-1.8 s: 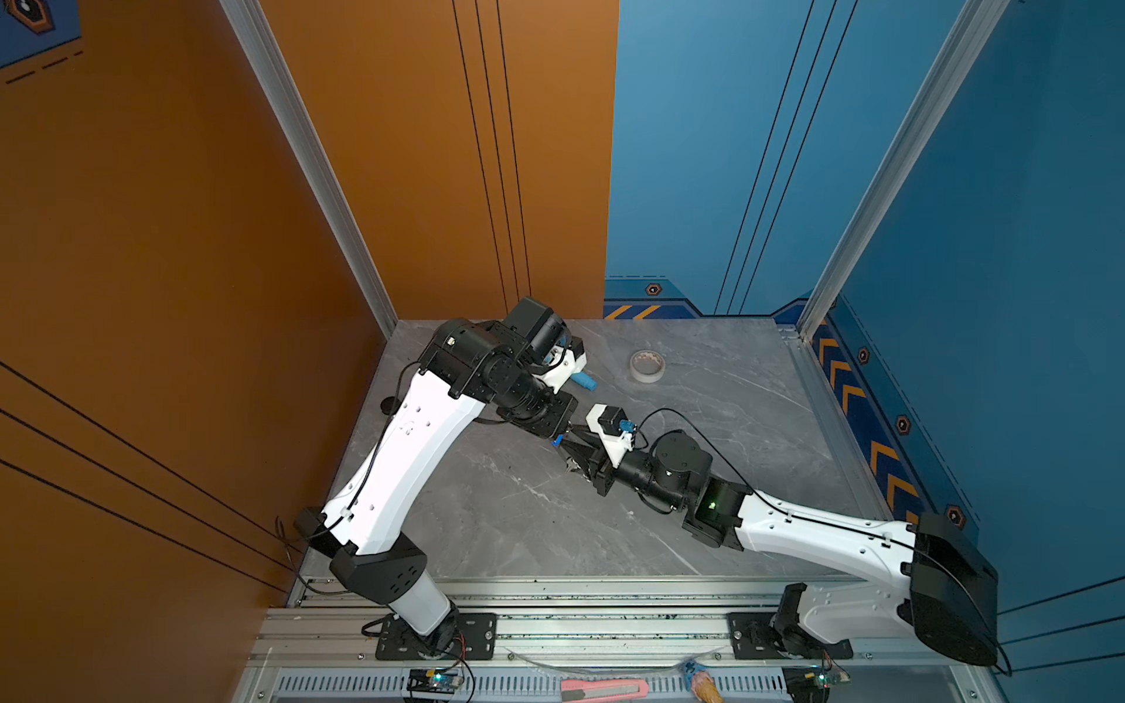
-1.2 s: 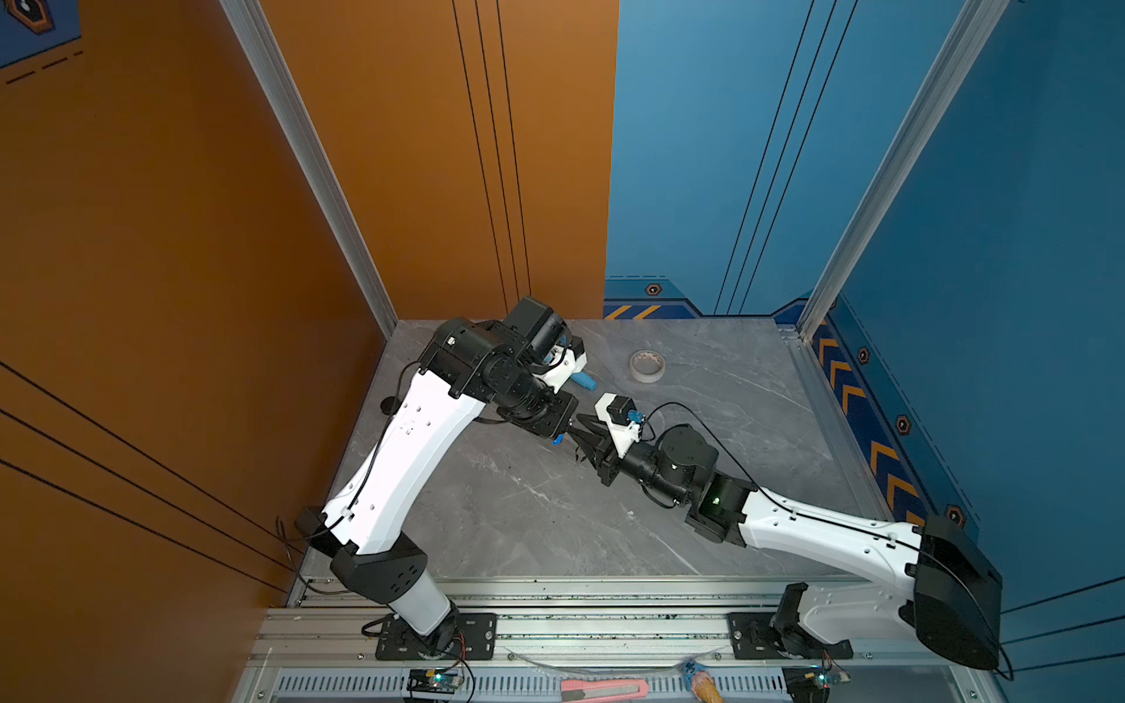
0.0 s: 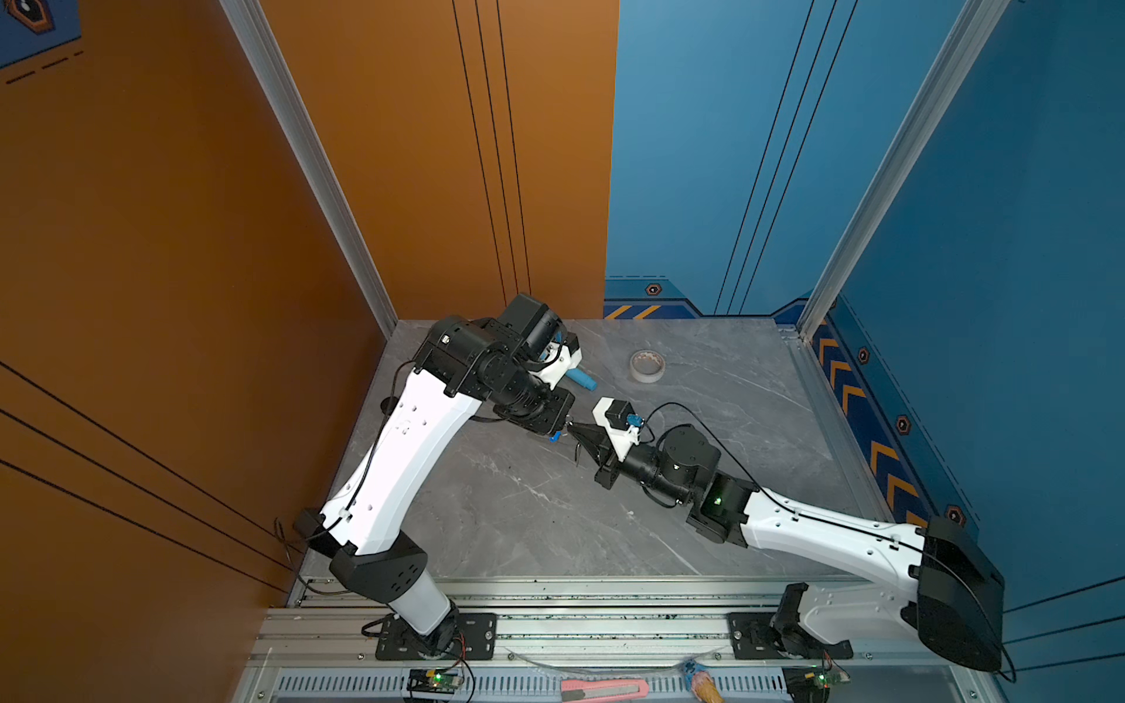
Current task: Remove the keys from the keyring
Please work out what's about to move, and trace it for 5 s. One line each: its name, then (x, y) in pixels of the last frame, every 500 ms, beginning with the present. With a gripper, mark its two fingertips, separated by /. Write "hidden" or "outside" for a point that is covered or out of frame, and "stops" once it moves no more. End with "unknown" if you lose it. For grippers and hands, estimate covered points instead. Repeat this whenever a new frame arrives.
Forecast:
metal keyring with blue and black keys: (569, 439) (578, 434) (582, 431) (588, 423) (586, 401) (589, 379) (595, 383) (582, 406) (569, 429) (569, 435) (562, 437)
robot's left gripper: (560, 425)/(561, 425) (555, 422)/(556, 423) (554, 420)/(555, 420) (552, 427)/(553, 426) (560, 421)/(561, 421) (582, 403)/(583, 403) (585, 394)/(585, 394) (582, 397)/(583, 396) (577, 404)/(578, 403) stops
robot's right gripper: (570, 427)/(570, 427) (572, 427)/(572, 426) (574, 423)/(574, 423) (570, 429)/(570, 429) (573, 411)/(574, 410) (591, 386)/(592, 386) (598, 382)/(598, 382) (593, 390)/(595, 387) (591, 402)/(598, 393) (575, 429)/(583, 415) (571, 426)/(585, 405)

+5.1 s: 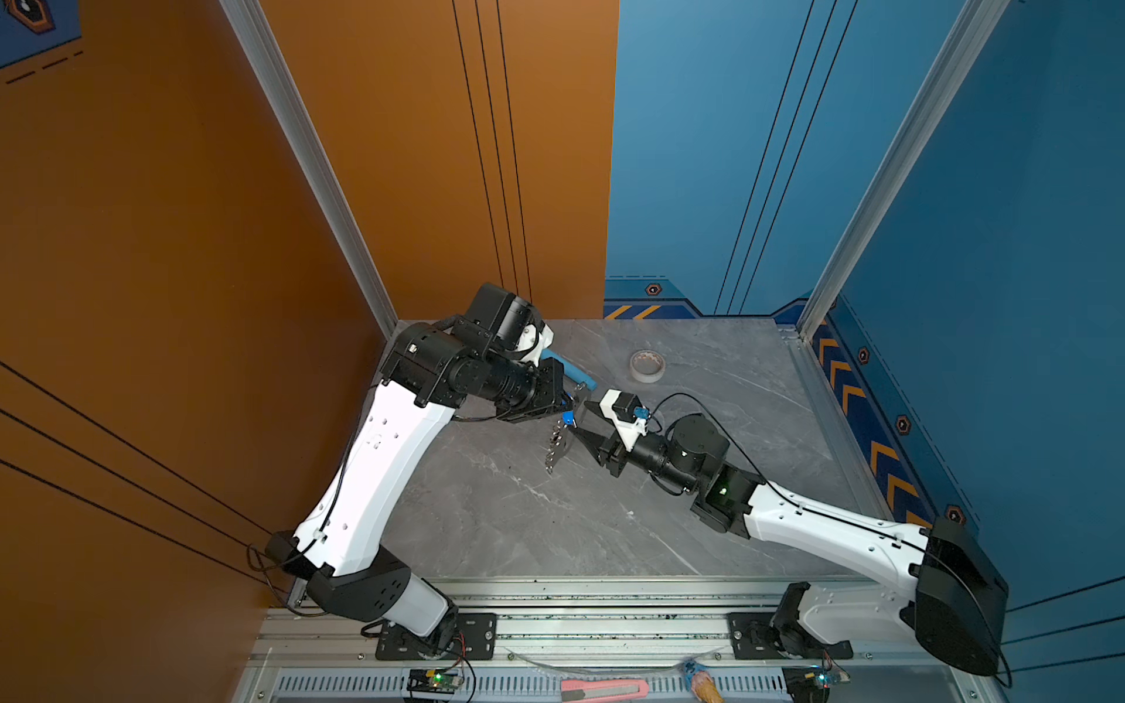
metal keyring with blue and black keys: (561, 438) (561, 436) (561, 432) (563, 426) (561, 443) (571, 444) (580, 444) (589, 443) (596, 441) (599, 434) (597, 430)
robot's left gripper: (570, 406)/(571, 406) (562, 408)/(563, 408) (561, 408)/(562, 407) (560, 409)/(561, 408) (557, 419)/(558, 419) (574, 430)/(575, 430) (592, 425)/(593, 425) stops
robot's right gripper: (570, 426)/(585, 405) (576, 419)/(590, 397) (556, 435)/(574, 409) (564, 421)/(584, 398) (574, 429)/(593, 407) (597, 449)/(611, 432) (601, 435)/(610, 424) (590, 433)/(600, 420) (594, 423)/(606, 411) stops

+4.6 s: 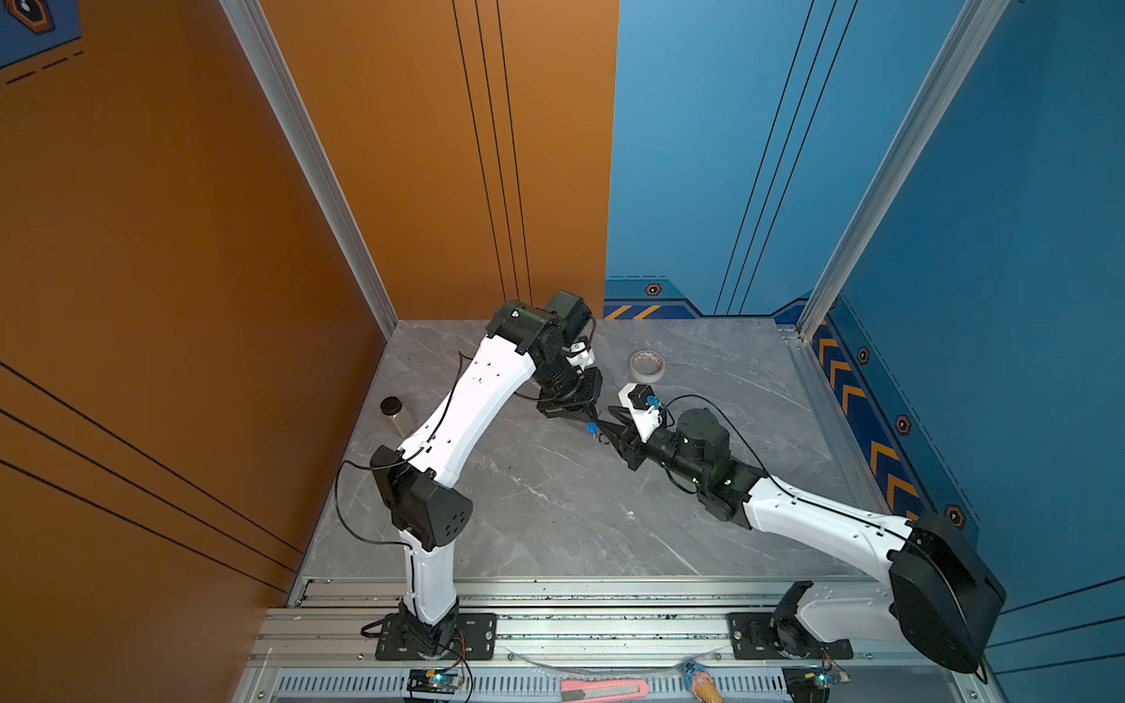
robot's left gripper: (594, 420)/(595, 420) (595, 418)/(596, 418) (595, 418)/(596, 418) (589, 409)/(590, 409) (582, 405)/(583, 405) (582, 397)/(583, 397) (579, 403)/(580, 403) (583, 403)/(584, 403) (590, 402)/(591, 402) stops
robot's right gripper: (598, 422)/(609, 410) (597, 423)/(604, 415) (594, 415)/(599, 410) (593, 415)/(595, 413) (592, 413)/(593, 413) (594, 406)/(595, 406) (592, 411)/(592, 411) (593, 414)/(594, 413) (607, 408)/(607, 408) (601, 409)/(603, 407) (588, 400)/(593, 393)

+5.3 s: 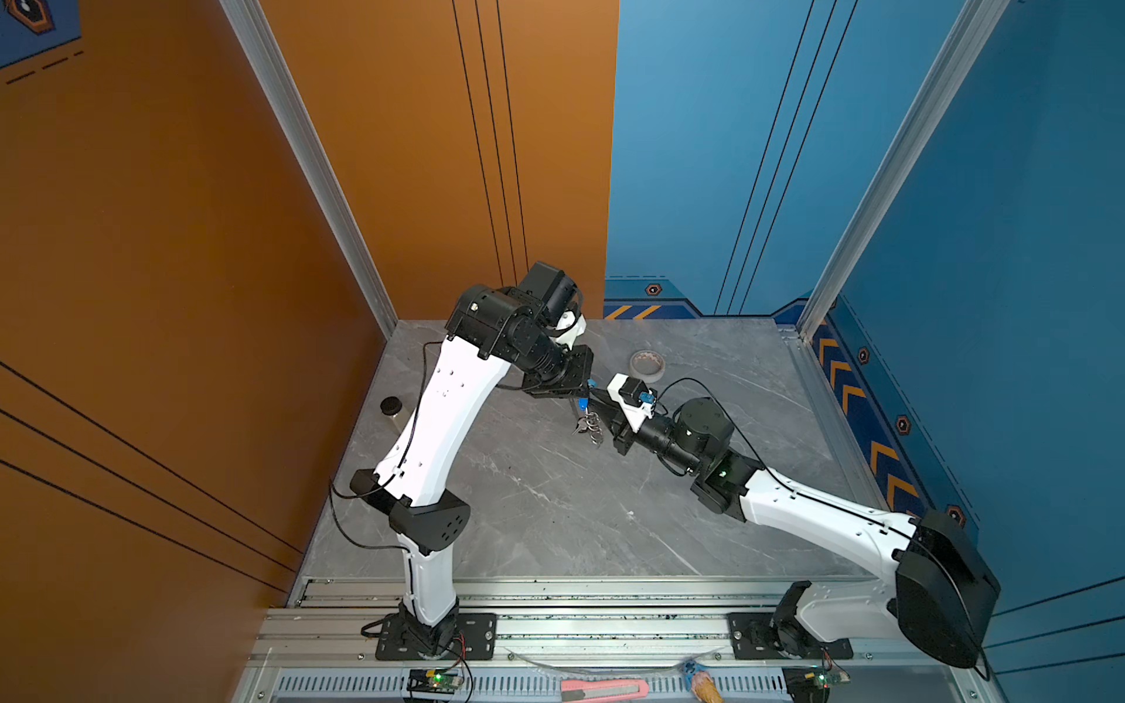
metal keyring with blue and black keys: (587, 420) (582, 409) (588, 406) (594, 409) (595, 415) (594, 418) (591, 418) (596, 418) (597, 417) (603, 413) (608, 409)
robot's right gripper: (586, 398)/(591, 391) (587, 392)/(587, 392) (589, 400)/(589, 399) (588, 404)/(589, 404) (597, 399)/(597, 398) (601, 398)/(602, 398) (603, 397)/(603, 396) (600, 401)/(601, 400) (602, 397)/(602, 397) (606, 391)/(607, 390) (608, 386)/(609, 386)

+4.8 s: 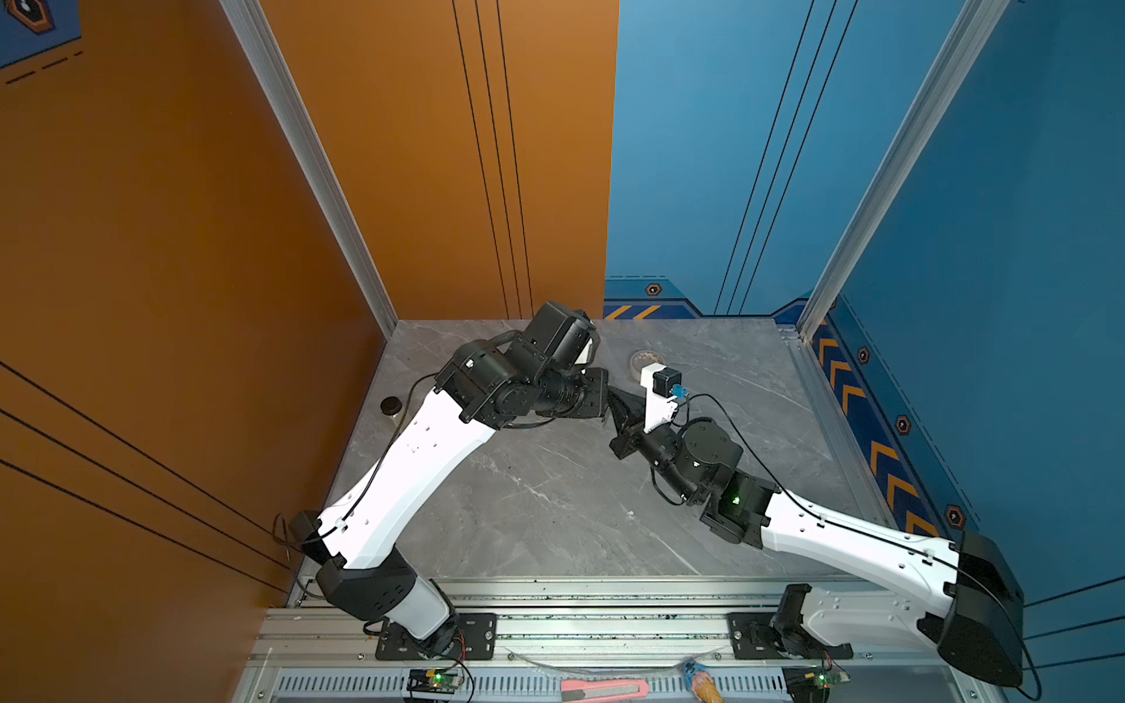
metal keyring with blue and black keys: (608, 409) (608, 408) hidden hidden hidden hidden (622, 402) (607, 417) (604, 417) (594, 415) (589, 429)
robot's left gripper: (602, 400)/(603, 400) (599, 398)/(600, 398) (596, 390)/(597, 390) (604, 389)/(605, 389) (605, 391)/(606, 391) (608, 394)/(609, 394) (607, 387)/(607, 387) (574, 406)/(575, 406) (580, 399)/(581, 399) (585, 401)/(586, 402) (585, 414)/(585, 415)
robot's right gripper: (607, 389)/(608, 389) (610, 385)/(610, 385) (615, 383)/(615, 383) (618, 376)/(619, 376) (615, 376)/(616, 376) (614, 378)/(614, 378) (621, 374)/(622, 374) (661, 341)/(662, 341) (603, 395)/(611, 391) (593, 422)/(603, 408) (592, 427)/(603, 407)

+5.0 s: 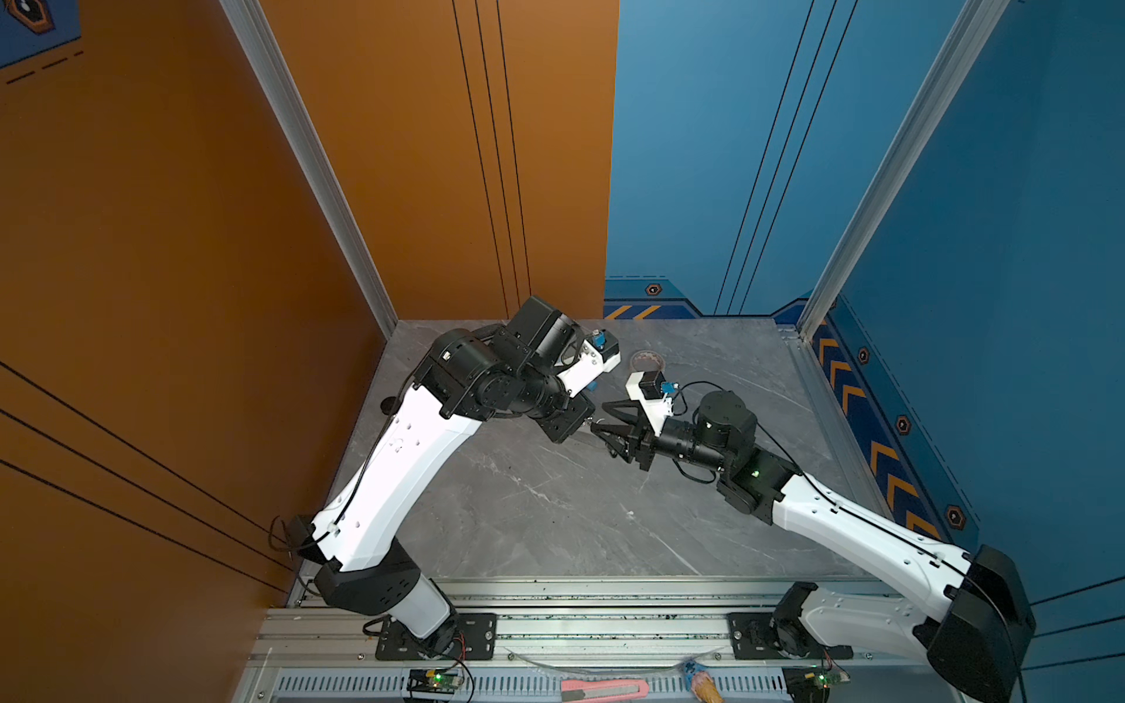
metal keyring with blue and black keys: (589, 429) (594, 460) (576, 458) (585, 456) (582, 459) (575, 460) (580, 464) (584, 465) (570, 470) stops
robot's left gripper: (585, 414)/(585, 415) (576, 424)/(576, 425) (577, 424)/(577, 425) (577, 424)/(577, 425) (576, 423)/(576, 424) (576, 423)/(576, 424) (569, 424)/(569, 425) (568, 431)/(568, 432) (578, 429)/(578, 430) stops
robot's right gripper: (592, 427)/(603, 407) (609, 424)/(615, 404) (590, 443)/(592, 425) (579, 448)/(580, 434) (578, 441)/(579, 433) (579, 434)/(579, 434) (581, 430)/(582, 429) (579, 439)/(579, 439) stops

